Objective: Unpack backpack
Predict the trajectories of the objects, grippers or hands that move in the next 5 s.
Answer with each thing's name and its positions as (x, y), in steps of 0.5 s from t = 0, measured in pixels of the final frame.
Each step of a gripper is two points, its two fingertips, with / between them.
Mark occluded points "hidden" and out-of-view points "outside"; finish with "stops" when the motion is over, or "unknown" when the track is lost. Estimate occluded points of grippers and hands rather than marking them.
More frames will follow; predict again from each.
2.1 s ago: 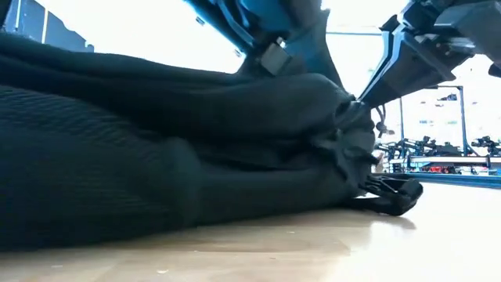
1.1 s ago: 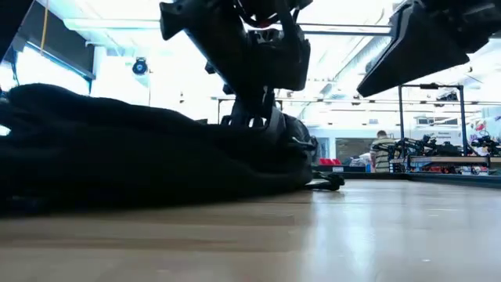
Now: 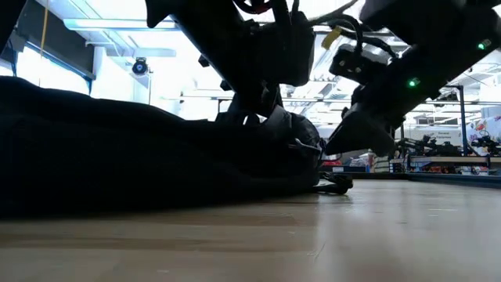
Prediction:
black backpack: (149, 154) (149, 154) (149, 151) (149, 151) (149, 151) (149, 150) (147, 150) (149, 142) (158, 132) (162, 119) (160, 114)
left gripper: (261, 128)/(249, 128) (265, 129)/(253, 129) (266, 129)/(254, 129) (266, 129)/(254, 129) (266, 129)/(254, 129) (265, 128)/(252, 128) (260, 128)/(247, 128) (251, 112)/(239, 112) (243, 72)/(230, 72) outside outside
right gripper: (324, 147)/(327, 154) (317, 150)/(320, 155) (326, 152)/(330, 157) (318, 146)/(323, 150) (315, 154)/(321, 161) (320, 157)/(324, 161) (311, 147)/(316, 154) (266, 126)/(270, 134) (259, 119)/(265, 129) (268, 78)/(277, 86) (271, 83)/(289, 93)

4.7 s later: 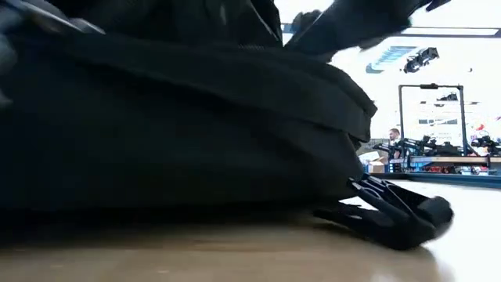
black backpack: (164, 114) (157, 114) (141, 120) (144, 119) (147, 118) (147, 121) (142, 134) (164, 131) (212, 117) (250, 108) (250, 119)
right gripper: (272, 61)/(282, 69) (270, 98)/(294, 110) (219, 106)/(247, 118) (224, 100)/(268, 114) (228, 94)/(289, 111) (219, 97)/(278, 115) (214, 122)/(261, 134) (223, 129)/(270, 141) outside outside outside

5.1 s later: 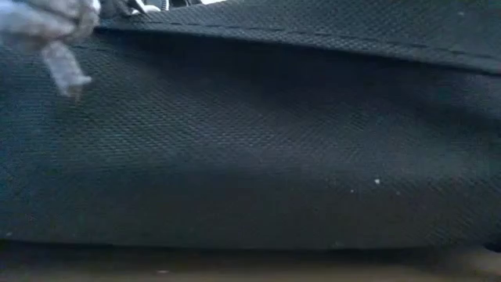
black backpack: (250, 121) (250, 137) (250, 135) (250, 134) (250, 130) (250, 126) (250, 132) (250, 138) stops

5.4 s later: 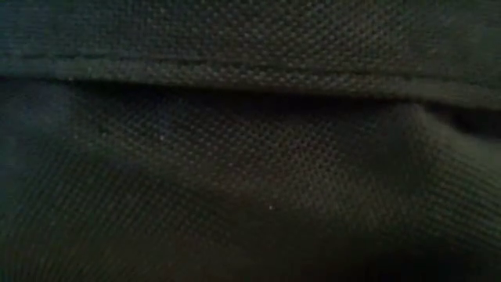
black backpack: (250, 139) (250, 141) (250, 133) (250, 137) (250, 139) (250, 131) (249, 131) (229, 138) (185, 141) (167, 138) (150, 117)
left gripper: outside outside outside (142, 67)/(129, 67) (137, 61)/(124, 61) (115, 40)/(101, 40) (116, 33)/(103, 33) (112, 41)/(98, 41) (107, 54)/(91, 56) (106, 43)/(90, 46) outside
right gripper: outside outside outside (329, 59)/(431, 70) (290, 55)/(478, 67) outside outside (348, 83)/(416, 102) (250, 105)/(320, 131) (236, 127)/(305, 156) (230, 129)/(267, 151)

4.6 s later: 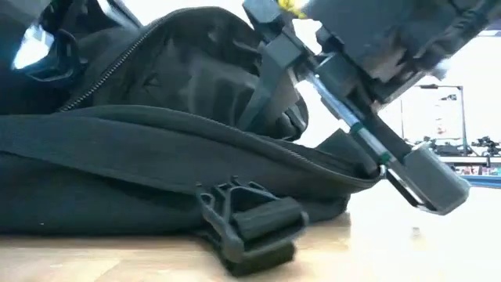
black backpack: (164, 137) (152, 116) (166, 114) (180, 115) (180, 118) (159, 125) (137, 129) (149, 121) (235, 86) (254, 101) (266, 111)
left gripper: (106, 39)/(90, 43) outside outside outside outside outside (160, 27)/(145, 30) (160, 27)/(145, 30) outside outside outside
right gripper: (237, 132)/(305, 161) (237, 125)/(272, 146) (276, 100)/(295, 115) (281, 85)/(311, 101) (231, 96)/(317, 133) (208, 123)/(269, 151) (176, 137)/(204, 153) (172, 74)/(184, 85) outside outside outside

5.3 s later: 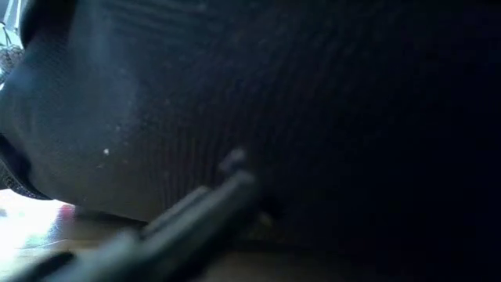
black backpack: (266, 114) (266, 114) (248, 98) (210, 113) (185, 153) (188, 155) (191, 156) (193, 157) (196, 156) (198, 144) (205, 139)
white mesh pouch: hidden hidden hidden hidden (167, 42) (172, 41) (175, 42) (178, 42) (178, 41) (167, 30) (160, 21)

